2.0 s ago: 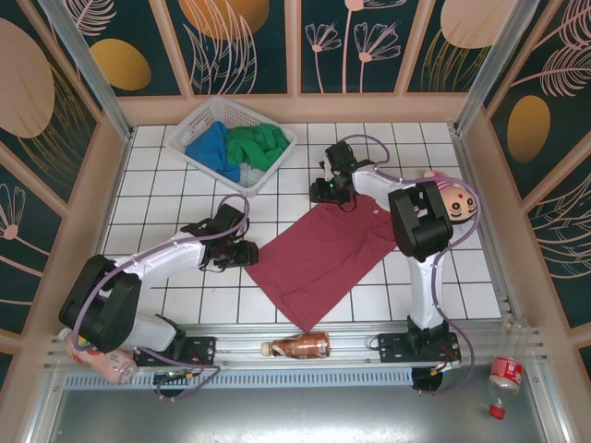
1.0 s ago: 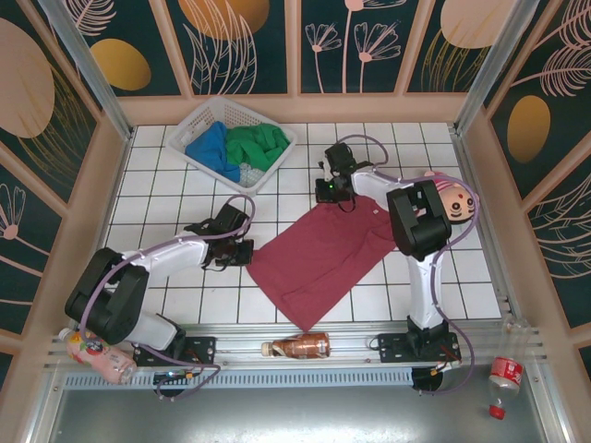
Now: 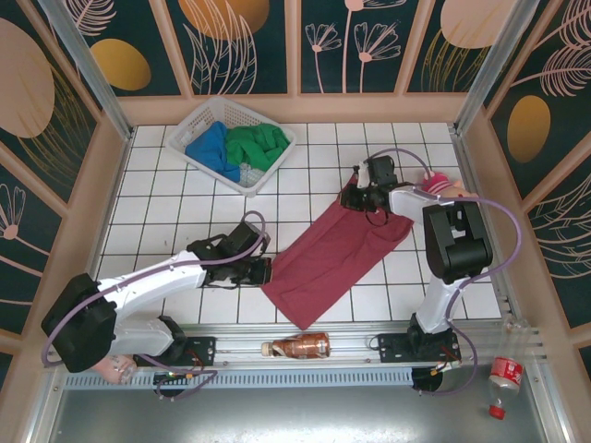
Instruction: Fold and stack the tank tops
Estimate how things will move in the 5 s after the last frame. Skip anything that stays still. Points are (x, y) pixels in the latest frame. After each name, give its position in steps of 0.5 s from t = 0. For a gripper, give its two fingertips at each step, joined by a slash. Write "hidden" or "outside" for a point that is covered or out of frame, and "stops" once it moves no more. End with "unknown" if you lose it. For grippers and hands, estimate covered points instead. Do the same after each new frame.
robot's left gripper: (267, 275)/(268, 275) (269, 293)/(269, 293) (270, 301)/(275, 301) (269, 293)/(287, 293) (280, 286)/(297, 286) (277, 293)/(294, 293) (278, 297)/(294, 296) (280, 298)/(296, 297) (280, 296)/(297, 296) (289, 279)/(308, 280) (282, 271)/(301, 272)
robot's right gripper: (342, 200)/(343, 200) (345, 212)/(345, 212) (349, 220)/(356, 222) (355, 177)/(366, 178) (346, 184)/(357, 183) (352, 179)/(356, 179) (372, 179)/(373, 180) (374, 190)/(376, 191) (377, 194)/(385, 198) (371, 193)/(380, 197) (341, 233)/(349, 236)

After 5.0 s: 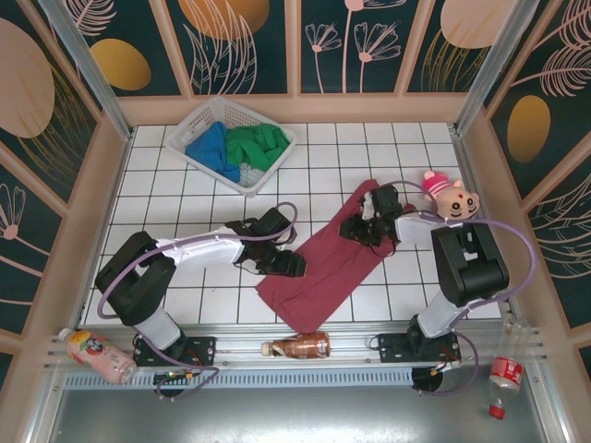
dark red tank top: (337, 258) (331, 220) (331, 220) (331, 220) (330, 218) (324, 222) (329, 216) (334, 209) (337, 205) stops
robot's left gripper: (282, 271)/(301, 273) (281, 257)/(300, 258) (255, 239)/(278, 238) (237, 240)/(261, 235) (235, 247)/(259, 242) (232, 249)/(256, 244) (228, 241)/(253, 236) (232, 227)/(257, 223) (241, 227)/(264, 223) (256, 231)/(279, 228) (280, 228)/(301, 225)
robot's right gripper: (341, 233)/(349, 236) (333, 195)/(342, 196) (313, 209)/(328, 203) (293, 275)/(306, 260) (291, 268)/(299, 259) (289, 267)/(290, 267) (284, 262)/(285, 262) (302, 236)/(302, 236) (325, 216)/(326, 216) (332, 209)/(333, 209) (339, 205)/(345, 203)

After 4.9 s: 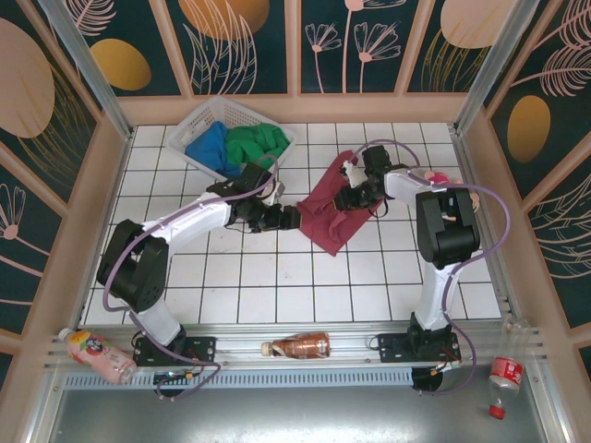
dark red tank top: (339, 203) (339, 203) (339, 203) (339, 203) (340, 202) (338, 205) (322, 221) (316, 229) (322, 223) (325, 219) (326, 219)
robot's left gripper: (276, 227)/(297, 225) (291, 222)/(311, 219) (290, 210)/(312, 208) (276, 205)/(299, 204) (257, 204)/(281, 201) (253, 214)/(277, 212) (246, 213)/(271, 210) (243, 207)/(268, 205) (245, 203)/(270, 201) (256, 207)/(279, 205) (281, 208)/(302, 207)
robot's right gripper: (336, 206)/(342, 205) (354, 183)/(365, 181) (327, 236)/(337, 234) (335, 236)/(346, 232) (311, 243)/(323, 229) (322, 237)/(323, 235) (299, 253)/(299, 252) (294, 229)/(294, 229) (321, 208)/(321, 208) (347, 202)/(349, 201) (358, 199)/(367, 197)

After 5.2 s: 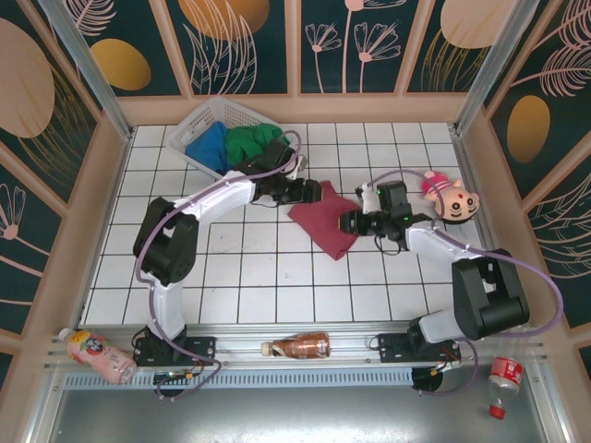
dark red tank top: (327, 219) (329, 218) (331, 218) (327, 222) (308, 235) (278, 234) (243, 226) (227, 222) (214, 221) stops
robot's left gripper: (299, 198)/(318, 197) (301, 208)/(318, 208) (293, 203)/(313, 207) (306, 216)/(318, 218) (296, 226)/(297, 227) (229, 251)/(231, 251) (212, 238)/(215, 237) (198, 228)/(203, 226) (181, 229)/(189, 226) (177, 191)/(198, 182) (226, 156)/(245, 150)
robot's right gripper: (340, 222)/(347, 221) (337, 240)/(344, 241) (343, 238)/(349, 239) (348, 239)/(354, 239) (349, 226)/(359, 227) (345, 213)/(357, 213) (340, 212)/(352, 212) (337, 210)/(349, 209) (336, 211)/(348, 210) (334, 205)/(350, 204) (327, 195)/(350, 191)

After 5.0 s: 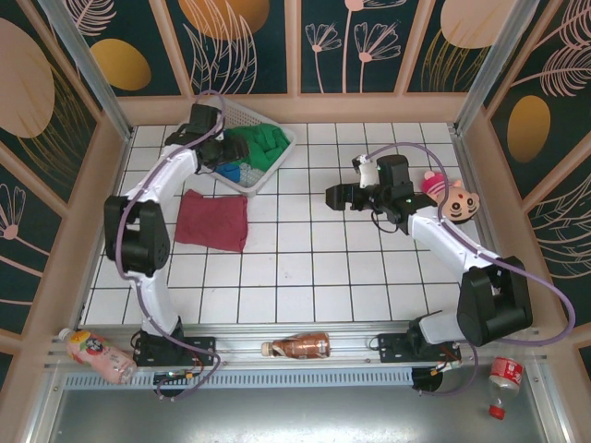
green tank top: (256, 146) (270, 133) (284, 121) (334, 153) (345, 225) (343, 225) (341, 217) (344, 208) (349, 210) (350, 197) (349, 159)
robot's left gripper: (223, 156)/(242, 150) (245, 145)/(252, 142) (277, 94)/(278, 93) (339, 87)/(341, 86) (330, 206)/(337, 202) (312, 181)/(332, 176) (282, 224)/(301, 219) (296, 233)/(312, 228) (318, 231)/(330, 229) (326, 212)/(327, 212) (279, 87)/(280, 87)
robot's right gripper: (327, 194)/(350, 191) (329, 191)/(353, 188) (331, 186)/(354, 183) (346, 177)/(369, 169) (356, 228)/(368, 228) (342, 255)/(359, 259) (346, 230)/(346, 230) (375, 191)/(375, 191) (396, 216)/(396, 216) (396, 212)/(396, 213) (418, 111)/(418, 111)

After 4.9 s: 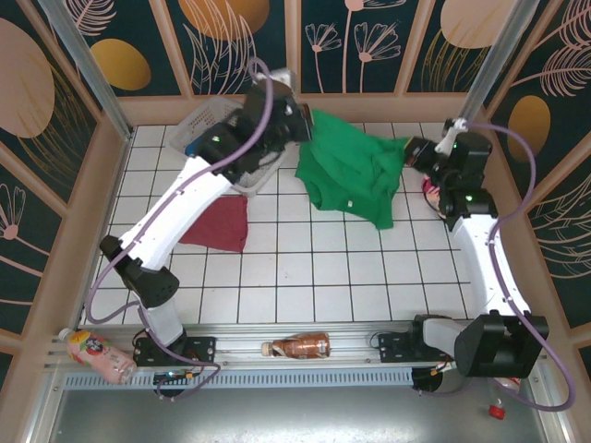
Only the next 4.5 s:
green tank top: (350, 169) (347, 121) (344, 207) (343, 209) (341, 212) (341, 212) (340, 212) (339, 210) (349, 181) (348, 147)
robot's left gripper: (304, 115)/(305, 115) (279, 72)/(280, 72) (281, 208)/(281, 208) (282, 219)/(282, 218) (273, 222)/(274, 222) (272, 223)/(273, 222) (270, 224)/(270, 224) (270, 224)/(271, 224) (277, 188)/(278, 187) (256, 96)/(257, 96)
robot's right gripper: (410, 142)/(410, 142) (414, 86)/(415, 86) (391, 210)/(391, 210) (394, 218)/(408, 227) (385, 252)/(398, 263) (383, 257)/(390, 262) (382, 247)/(392, 252) (389, 250)/(389, 251) (416, 181)/(416, 181) (457, 111)/(457, 111)

